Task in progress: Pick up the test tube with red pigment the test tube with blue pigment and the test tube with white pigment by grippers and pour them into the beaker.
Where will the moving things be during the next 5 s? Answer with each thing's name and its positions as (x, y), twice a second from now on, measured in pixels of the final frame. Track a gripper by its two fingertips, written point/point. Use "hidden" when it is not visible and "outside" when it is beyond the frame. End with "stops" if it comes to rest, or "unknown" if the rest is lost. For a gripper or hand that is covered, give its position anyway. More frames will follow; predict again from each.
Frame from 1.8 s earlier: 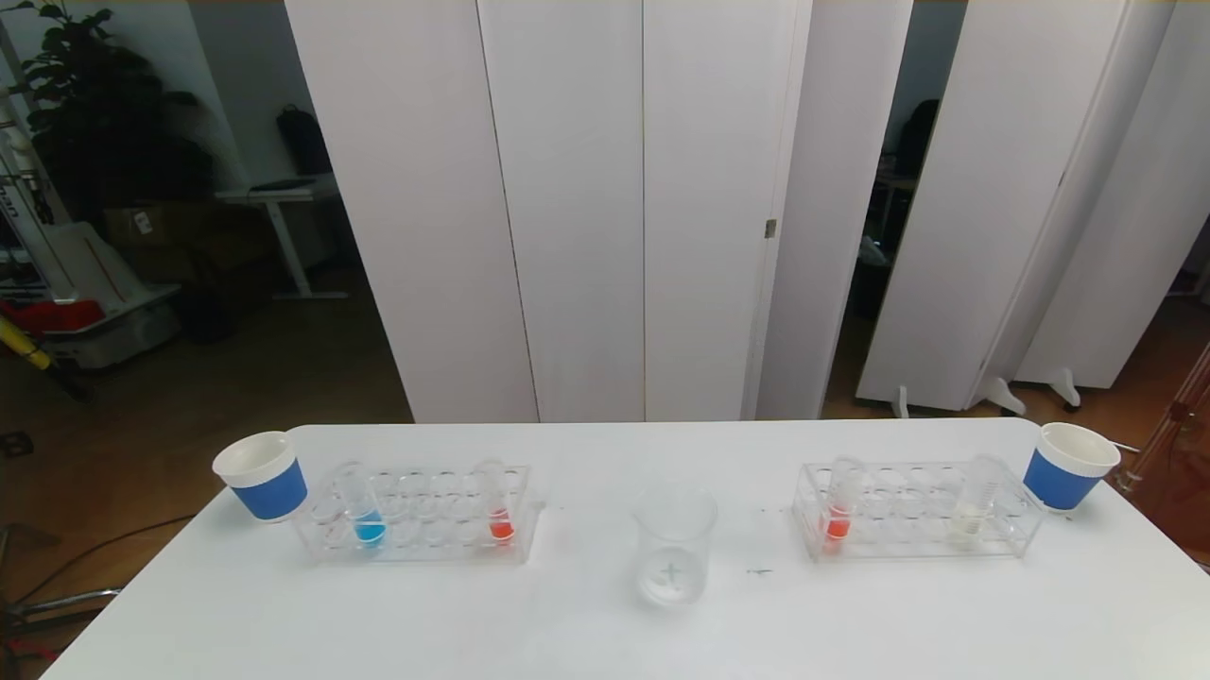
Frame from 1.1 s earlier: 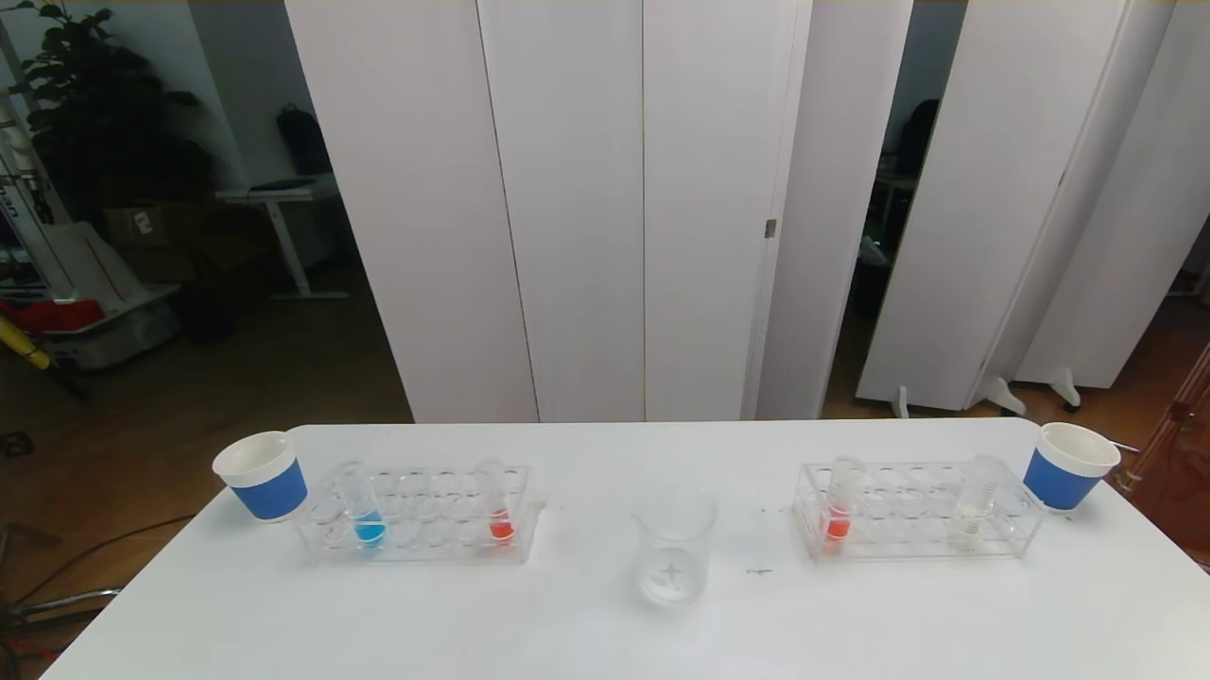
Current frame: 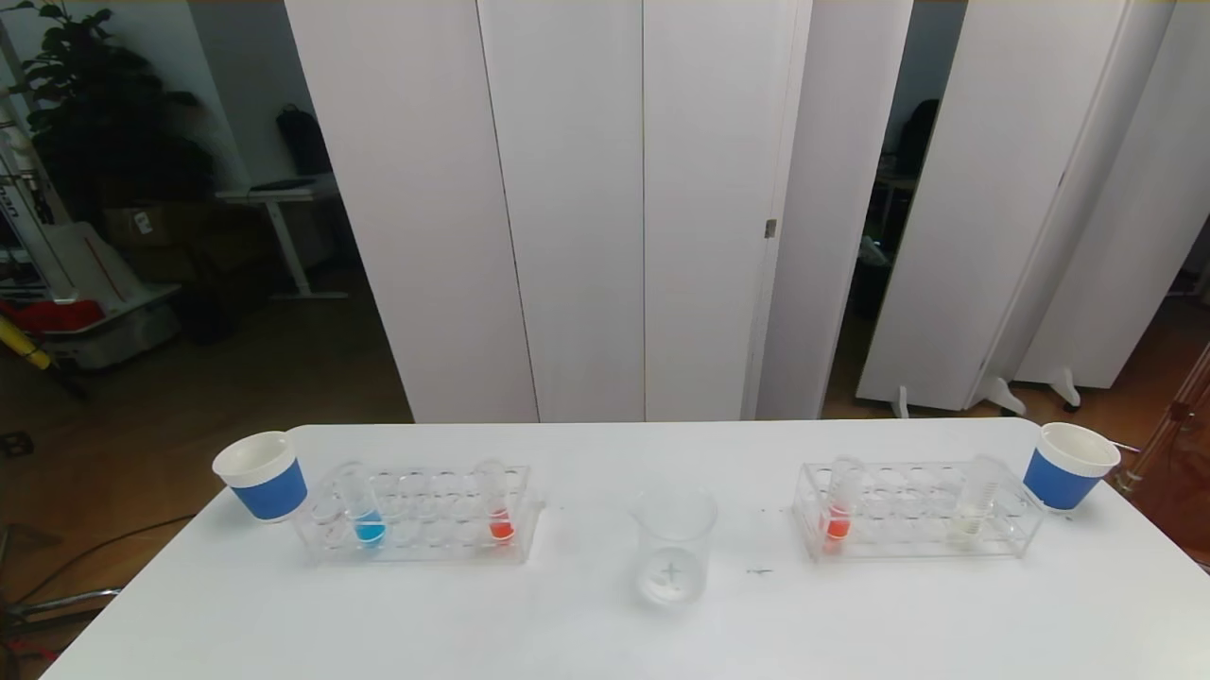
black robot gripper: outside outside outside outside outside outside outside outside outside (1000, 417)/(1109, 405) (928, 473)/(1031, 456)

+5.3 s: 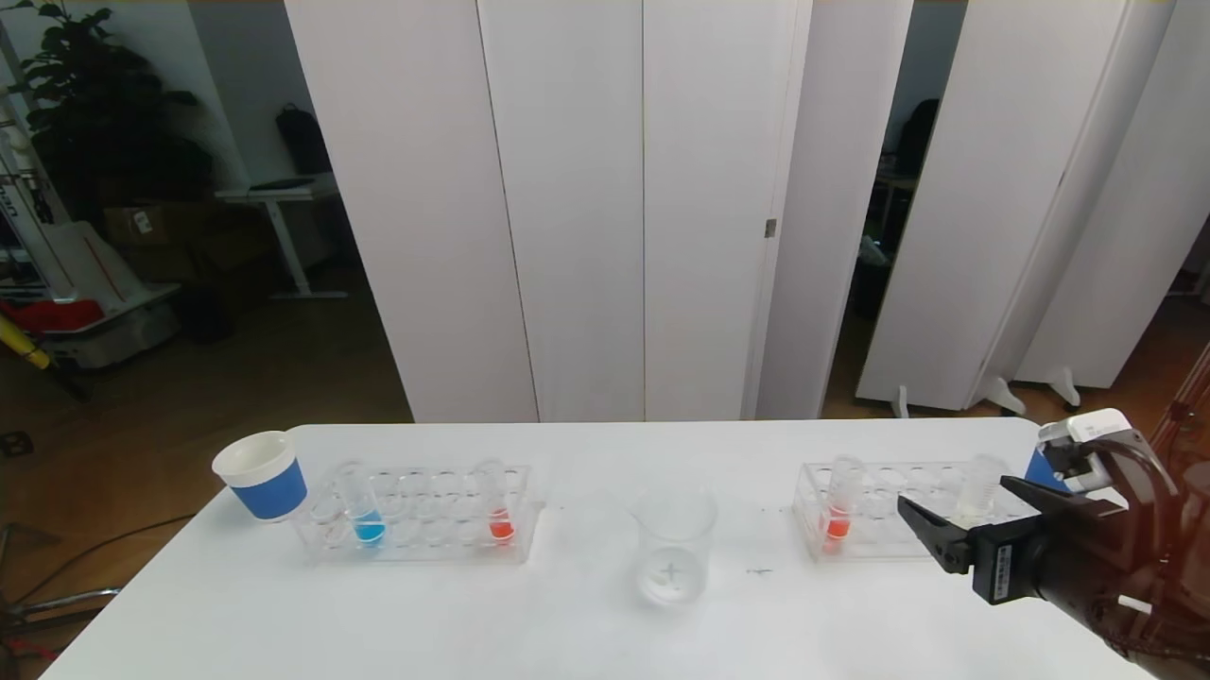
black robot gripper: (898, 499)/(1002, 480) (854, 512)/(955, 494) (820, 517)/(916, 500) (803, 504)/(897, 490) (795, 486)/(887, 474) (788, 479)/(878, 468) (782, 480)/(871, 469) (784, 476)/(862, 466) (805, 469)/(850, 465) (808, 466)/(850, 463) (813, 454)/(853, 452)

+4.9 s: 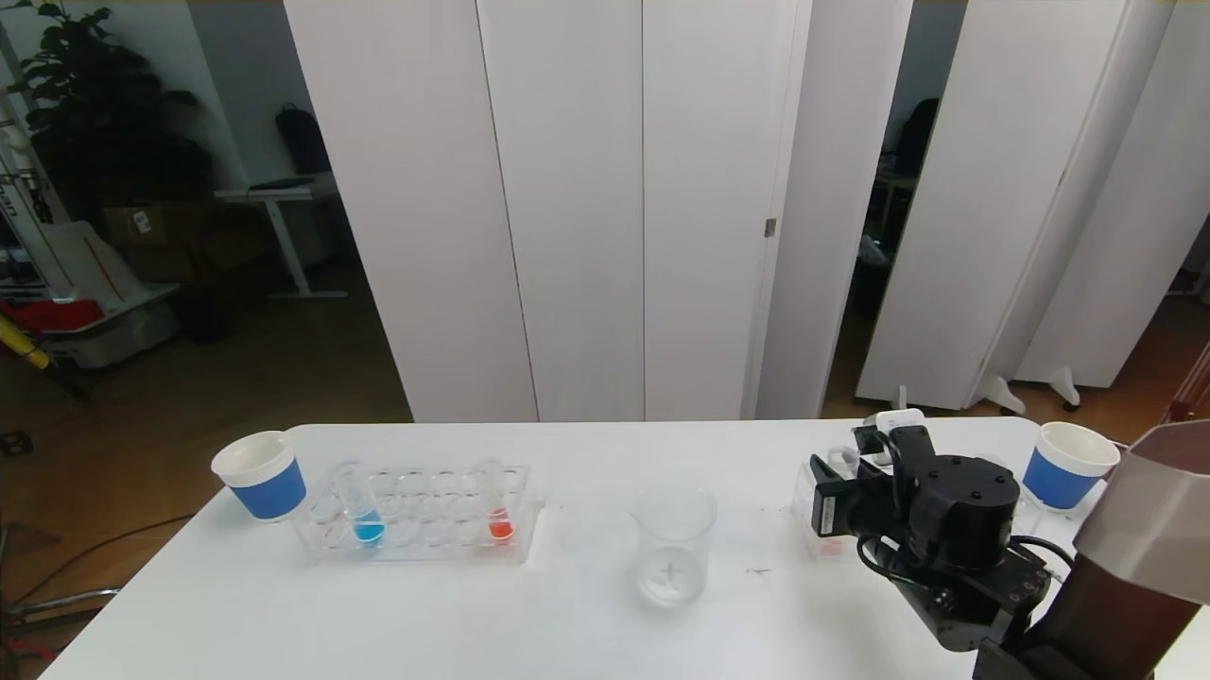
test tube with red pigment: (838, 495) (841, 474) (841, 424) (812, 356) (771, 343) (730, 357) (716, 369) (715, 378) (715, 390) (715, 401) (707, 392)
black robot gripper: (813, 457)/(853, 455) (817, 434)/(858, 434) (813, 388)/(857, 386) (782, 322)/(821, 318) (737, 312)/(769, 307) (694, 329)/(722, 317) (680, 355)/(701, 333) (679, 382)/(693, 350) (679, 407)/(686, 367) (679, 420)/(684, 381) (671, 413)/(675, 376)

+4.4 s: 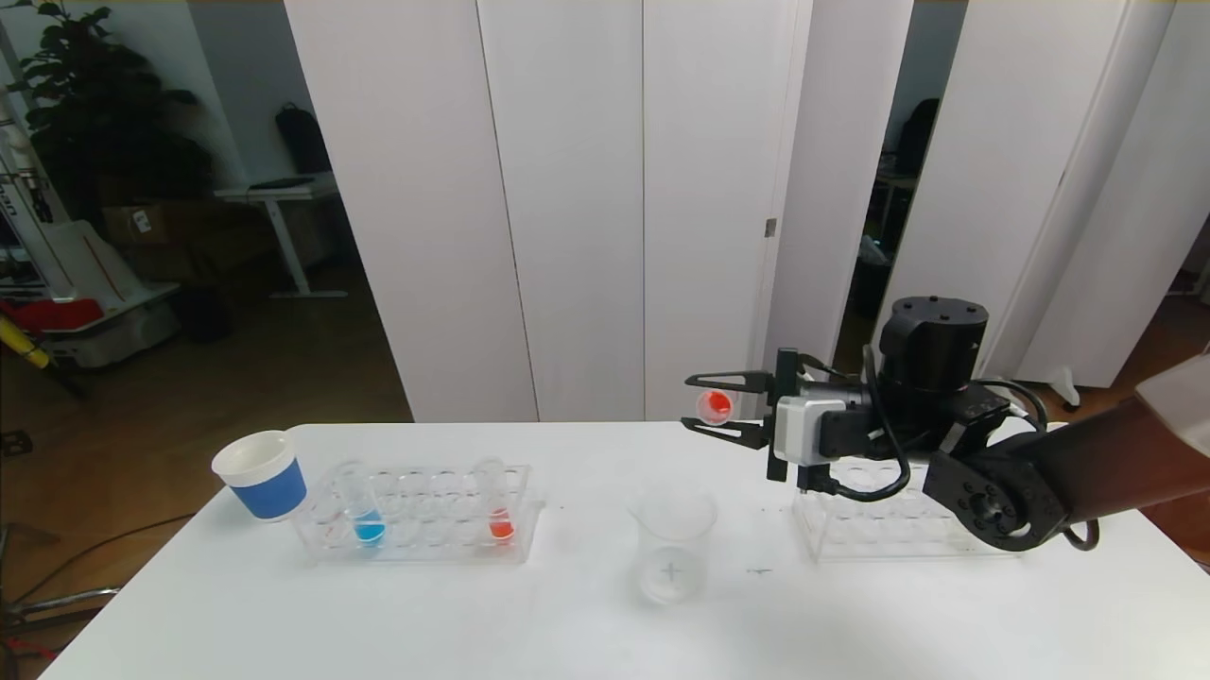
test tube with red pigment: (717, 402) (709, 394) (701, 385) (694, 379) (689, 376) (686, 368) (684, 362) (689, 356) (686, 344) (723, 293) (773, 276)
black robot gripper: (681, 421)/(686, 382) (673, 414)/(677, 377) (665, 407)/(668, 372) (659, 402)/(660, 369) (655, 400)/(655, 369) (652, 393)/(651, 363) (650, 388)/(648, 358) (653, 383)/(653, 354) (648, 369)/(650, 336) (685, 300)/(695, 263) (735, 261)/(771, 242)

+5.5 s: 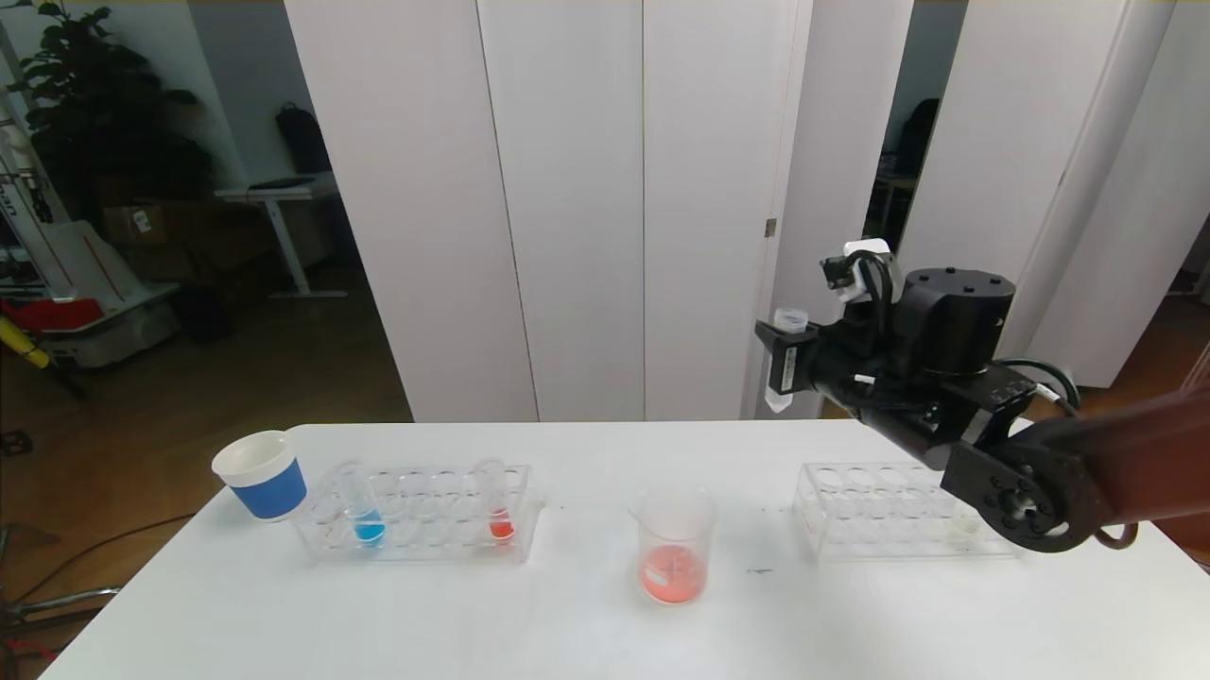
test tube with red pigment: (786, 359) (839, 337) (973, 293) (1105, 280) (1102, 330) (1098, 379) (1088, 413) (1076, 428) (1061, 448) stops
black robot gripper: (756, 327)/(796, 321) (810, 303)/(853, 301) (943, 257)/(989, 256) (1077, 244)/(1125, 246) (1077, 295)/(1122, 296) (1076, 345)/(1120, 347) (1068, 379)/(1112, 381) (1058, 394)/(1100, 396) (1033, 390)/(1113, 394) (1035, 374)/(1125, 376) (1022, 364)/(1117, 362)

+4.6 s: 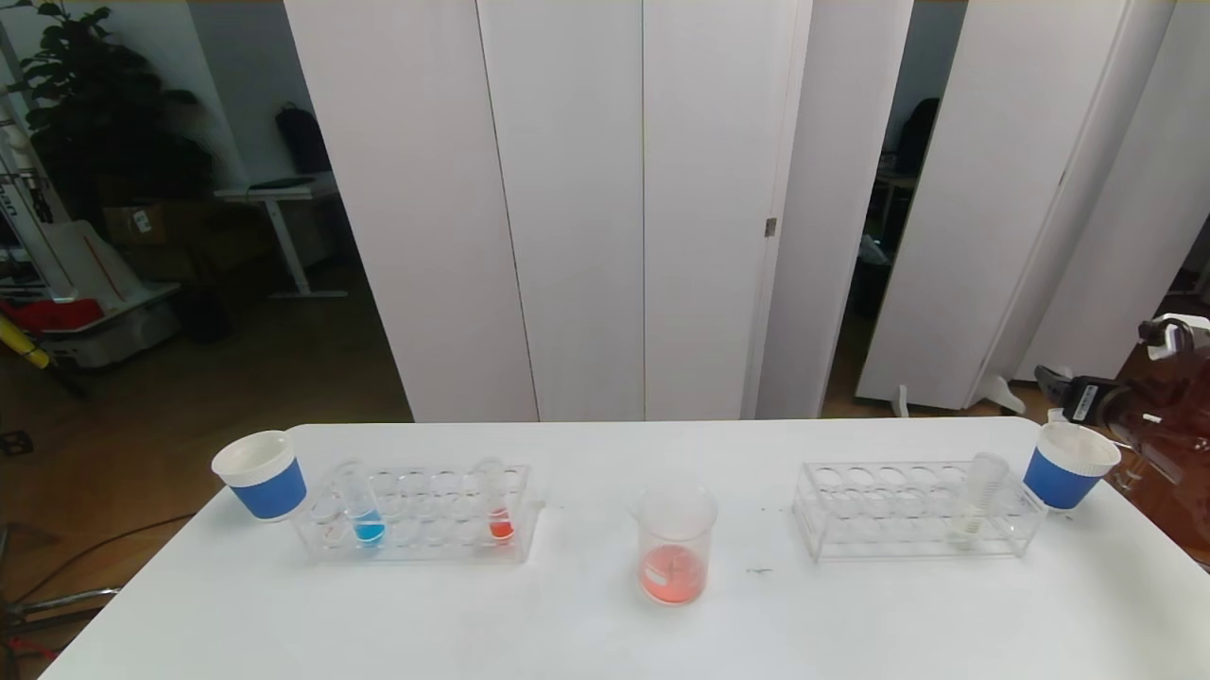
black robot gripper: (1036, 370)/(1127, 372) (1018, 363)/(1115, 360) (1001, 355)/(1103, 348) (987, 349)/(1093, 338) outside outside outside outside outside outside outside

